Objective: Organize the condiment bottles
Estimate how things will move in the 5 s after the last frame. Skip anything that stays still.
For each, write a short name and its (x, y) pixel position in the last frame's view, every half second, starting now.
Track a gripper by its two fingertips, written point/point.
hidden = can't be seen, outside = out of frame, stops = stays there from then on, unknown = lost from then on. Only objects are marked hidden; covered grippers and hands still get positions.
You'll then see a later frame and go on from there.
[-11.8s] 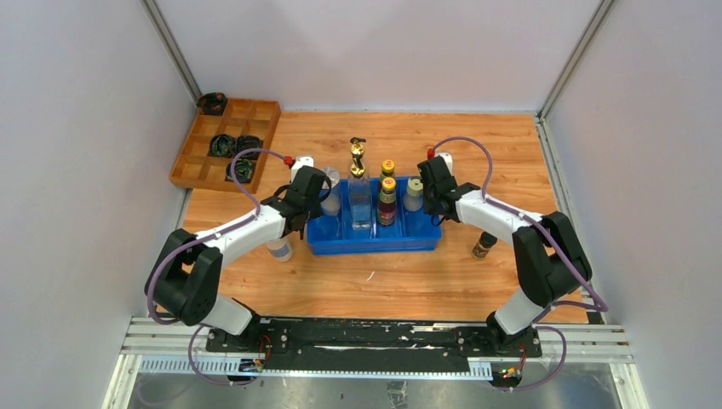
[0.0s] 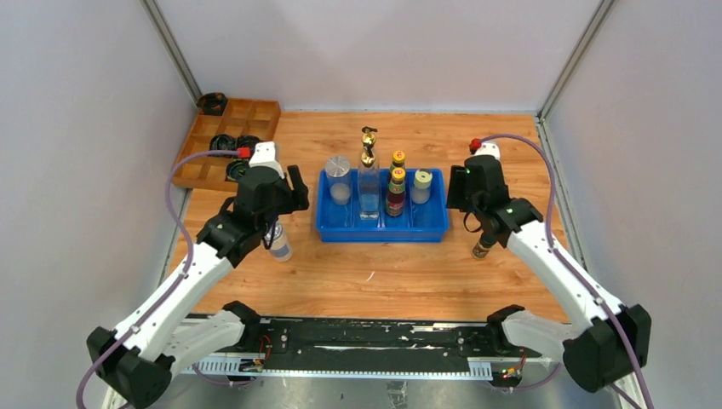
small dark spice jar: (484, 244) (484, 244) hidden (484, 244) (484, 244) (483, 242) (487, 234) (482, 207) (458, 191) (440, 199) (428, 207)
robot's left gripper: (281, 190)/(306, 188) (263, 218)/(297, 214) (265, 228)/(298, 224) (263, 226)/(297, 220) (263, 222)/(297, 216) (263, 221)/(298, 214) (267, 219)/(301, 212) stops
robot's right gripper: (451, 194)/(471, 195) (470, 226)/(496, 229) (474, 238)/(504, 246) (476, 238)/(506, 247) (480, 235)/(501, 241) (488, 231)/(502, 236) (493, 229)/(508, 234) (491, 200)/(507, 204) (459, 174)/(475, 173) (436, 184)/(451, 181) (426, 193)/(439, 190)

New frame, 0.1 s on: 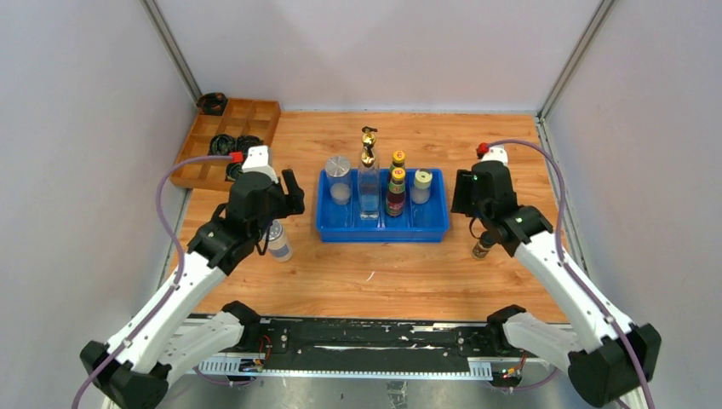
small dark spice jar: (484, 244) (484, 244) hidden (484, 244) (484, 244) (484, 240) (488, 232) (479, 199) (452, 191) (438, 202) (425, 208)
robot's left gripper: (276, 193)/(302, 191) (264, 223)/(297, 219) (265, 229)/(298, 224) (263, 224)/(297, 218) (263, 222)/(297, 215) (264, 221)/(298, 214) (268, 218)/(302, 211) stops
robot's right gripper: (456, 197)/(478, 198) (470, 230)/(498, 234) (475, 239)/(505, 247) (476, 237)/(504, 246) (482, 234)/(503, 241) (487, 231)/(501, 236) (494, 225)/(509, 229) (488, 191)/(504, 194) (454, 175)/(469, 174) (435, 188)/(450, 185) (424, 194)/(437, 191)

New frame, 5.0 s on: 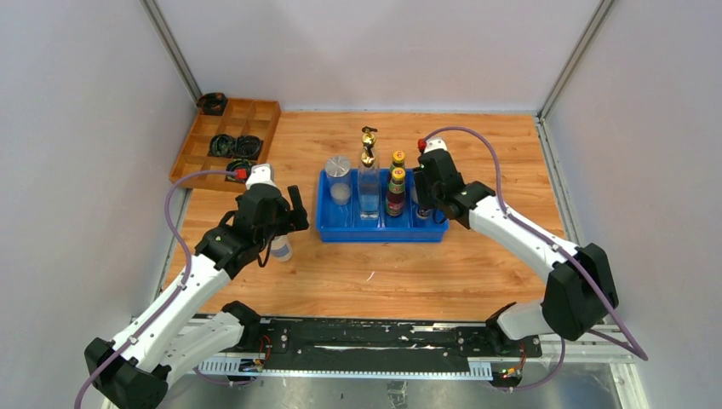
small dark spice jar: (424, 208) (422, 212) (424, 210) (426, 214) (426, 217) hidden hidden (422, 224) (429, 221) (427, 239) (409, 276)
robot's left gripper: (271, 217)/(305, 211) (270, 218)/(304, 213) (269, 217)/(302, 211) (268, 218)/(302, 212) (269, 218)/(303, 212) (270, 217)/(304, 212) (272, 215)/(305, 210) (268, 216)/(302, 211) (268, 216)/(302, 211) (284, 217)/(316, 216) (316, 217)/(341, 225)
robot's right gripper: (423, 195)/(436, 191) (419, 199)/(432, 196) (421, 197)/(437, 193) (422, 194)/(443, 189) (416, 209)/(432, 204) (418, 223)/(433, 221) (418, 228)/(434, 230) (424, 225)/(426, 225) (426, 210)/(432, 210) (424, 239)/(431, 237) (406, 278)/(412, 275)

